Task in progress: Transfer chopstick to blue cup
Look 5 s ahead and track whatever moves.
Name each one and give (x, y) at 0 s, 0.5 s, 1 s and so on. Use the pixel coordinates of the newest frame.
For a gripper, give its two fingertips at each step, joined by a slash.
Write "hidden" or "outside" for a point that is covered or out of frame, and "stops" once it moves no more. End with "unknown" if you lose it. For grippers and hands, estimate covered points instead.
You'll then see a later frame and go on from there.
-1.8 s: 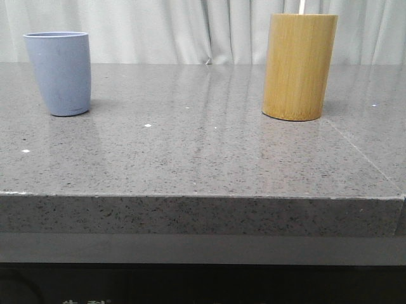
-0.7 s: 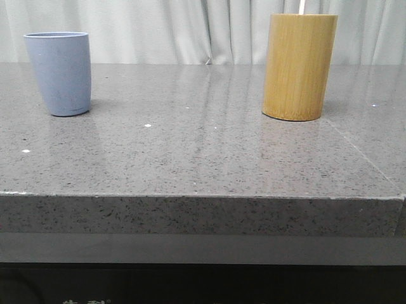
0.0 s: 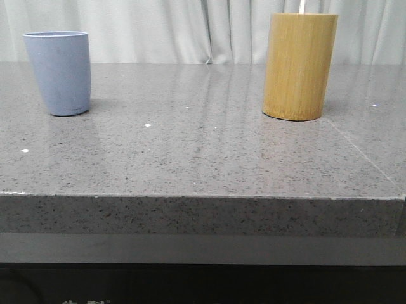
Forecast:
blue cup: (62, 73) (62, 73) (62, 73) (62, 73) (62, 73) (62, 73) (62, 73) (63, 72) (68, 64) (98, 32) (175, 21)
black gripper: outside outside outside outside outside outside (68, 44)/(116, 54) (75, 52)/(108, 60) (87, 58)/(99, 61) (116, 27)/(128, 29) (194, 11)/(205, 12)

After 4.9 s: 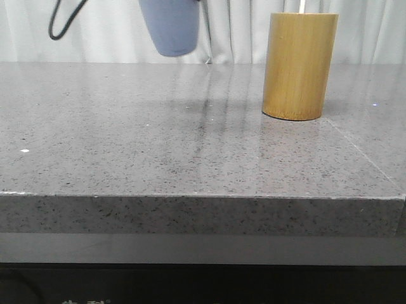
blue cup: (171, 12) (195, 57) (201, 69) (203, 72) (204, 75) stops
black gripper: (189, 2)/(200, 2) (215, 50)/(226, 51) (218, 47)/(239, 50) (216, 32)/(248, 35) (213, 16)/(257, 20) outside outside outside outside outside outside

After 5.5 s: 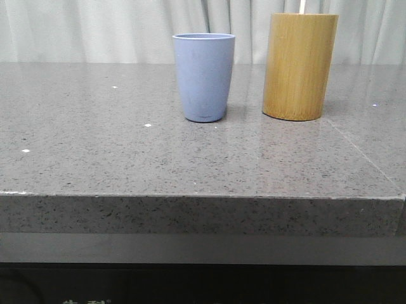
pink chopstick: (299, 35) (299, 35) (300, 32) (300, 29) (301, 25) hidden hidden hidden (203, 17) (197, 32) (187, 35)

